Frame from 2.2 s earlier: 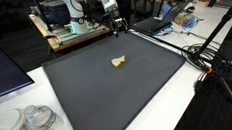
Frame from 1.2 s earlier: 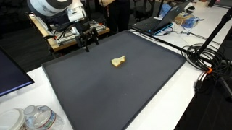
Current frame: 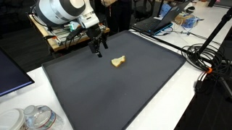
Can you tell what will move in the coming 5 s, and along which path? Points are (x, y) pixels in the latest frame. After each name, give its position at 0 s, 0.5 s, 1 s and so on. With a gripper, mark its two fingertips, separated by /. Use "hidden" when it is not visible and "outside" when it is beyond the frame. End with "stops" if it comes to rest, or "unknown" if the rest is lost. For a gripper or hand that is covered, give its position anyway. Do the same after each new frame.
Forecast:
piece of bread: (118, 61) (118, 61) (118, 61) (118, 61) (118, 61) (118, 61) (117, 60) (117, 59) (117, 58) (117, 56) (117, 53)
gripper: (101, 57)/(106, 49) (112, 55)/(113, 48) (122, 54)/(118, 48) (123, 59)/(119, 53) (123, 63)/(119, 57) (121, 62)/(119, 59) (120, 60)/(119, 59) (120, 58)/(120, 57) (120, 58)/(120, 57) (121, 59)/(119, 56) (123, 58)/(119, 52)

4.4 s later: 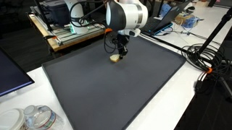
piece of bread: (117, 57) (117, 54) (117, 51) (118, 53) (119, 55) stops
gripper: (121, 59)/(119, 57) (123, 58)/(119, 53) (124, 56)/(119, 50) (128, 54)/(120, 48) (128, 53)/(120, 47) (131, 48)/(122, 42) (133, 42)/(122, 39) (134, 40)/(125, 36) (136, 39)/(127, 35) (134, 44)/(126, 40) (131, 49)/(123, 44)

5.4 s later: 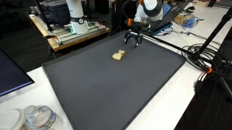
gripper: (134, 47)/(125, 44) (134, 49)/(125, 45) (131, 50)/(122, 47) (130, 48)/(121, 45) (130, 45)/(121, 42) (137, 42)/(126, 40) (140, 40)/(129, 38) (141, 38)/(130, 36) (139, 37)/(127, 36) (134, 36)/(123, 35) (129, 34)/(118, 33)

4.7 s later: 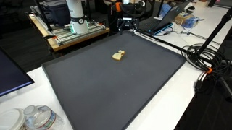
gripper: (132, 36)/(121, 34) (128, 33)/(117, 32) (124, 31)/(112, 31) (117, 34)/(106, 34) (112, 41)/(103, 40) (111, 48)/(102, 46) (109, 54)/(101, 50) (109, 54)/(101, 50) (110, 49)/(103, 45) (108, 44)/(105, 39) (106, 41)/(106, 37)

